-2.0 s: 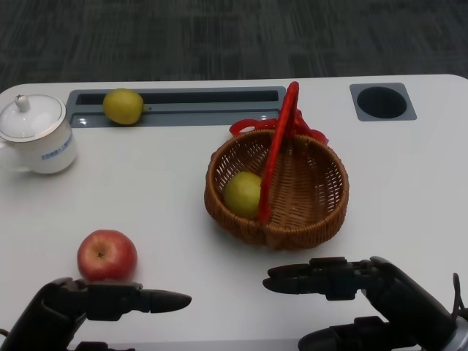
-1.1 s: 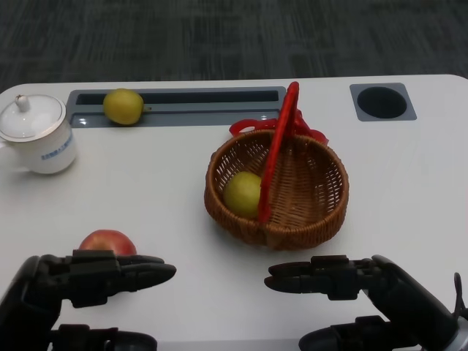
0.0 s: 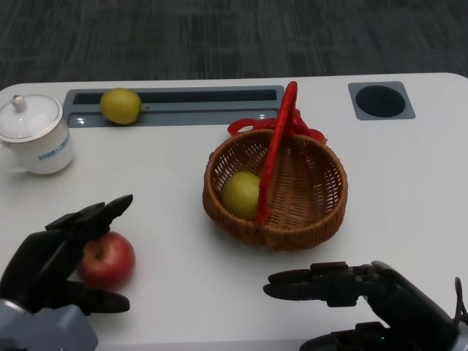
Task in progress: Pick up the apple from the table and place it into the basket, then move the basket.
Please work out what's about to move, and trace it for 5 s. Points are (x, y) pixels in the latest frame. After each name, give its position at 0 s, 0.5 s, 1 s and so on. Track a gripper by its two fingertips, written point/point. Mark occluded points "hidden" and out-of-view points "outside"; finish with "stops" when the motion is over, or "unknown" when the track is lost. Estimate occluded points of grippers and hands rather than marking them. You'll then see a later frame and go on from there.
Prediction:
red apple: (106, 260) (110, 249) (117, 242) (125, 238) (166, 196) (206, 155) (224, 160) (255, 180) (307, 196) (299, 202) (300, 202)
left gripper: (130, 304)/(132, 197) (133, 293)/(130, 188) (143, 282)/(136, 184) (156, 273)/(143, 183) (196, 235)/(185, 139) (236, 197)/(228, 96) (250, 202)/(247, 102) (256, 218)/(261, 113) (254, 205)/(254, 98) (239, 210)/(241, 109) (218, 239)/(224, 146)
right gripper: (300, 350)/(263, 289) (301, 350)/(264, 293) (302, 350)/(265, 295) (301, 350)/(265, 293) (300, 350)/(263, 294) (298, 350)/(261, 295) (298, 350)/(261, 298) (298, 350)/(261, 298) (303, 344)/(269, 287) (311, 320)/(279, 263) (318, 286)/(282, 236)

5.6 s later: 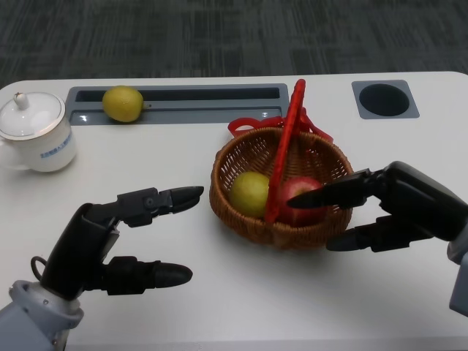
red apple: (301, 201) (301, 200) (301, 195) (306, 191) (319, 168) (345, 152) (385, 139) (397, 131) (391, 122) (393, 124) (396, 124)
wicker basket with red handle: (282, 181) (282, 181) (285, 181) (294, 179) (301, 157) (327, 139) (367, 121) (380, 114) stops
yellow-green pear: (251, 194) (251, 194) (256, 197) (269, 206) (277, 175) (300, 146) (341, 120) (354, 115) (347, 120) stops
left gripper: (192, 274)/(204, 189) (194, 274)/(204, 190) (197, 274)/(204, 191) (199, 270)/(203, 188) (194, 263)/(195, 184) (188, 265)/(186, 190) (179, 283)/(177, 210) (168, 300)/(166, 227) (167, 307)/(167, 235) (176, 295)/(178, 227) (177, 293)/(181, 226)
right gripper: (327, 246)/(287, 203) (323, 261)/(281, 224) (323, 256)/(286, 222) (322, 251)/(285, 226) (321, 211)/(292, 188) (343, 185)/(320, 164) (380, 175)/(359, 150) (392, 160)/(374, 131) (395, 157)/(380, 113) (412, 159)/(404, 78) (418, 166)/(415, 74)

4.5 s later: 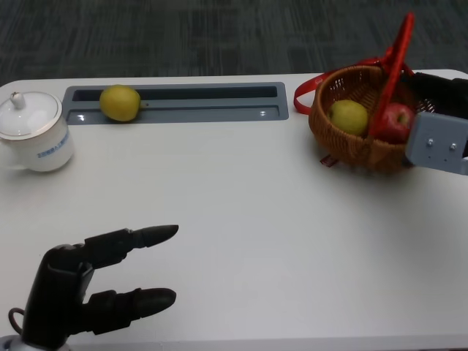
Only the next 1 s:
left gripper: (176, 295)/(178, 227) (177, 293)/(181, 226) (173, 286)/(179, 219)
right gripper: (412, 159)/(404, 78) (418, 166)/(415, 74) (370, 236)/(356, 139)

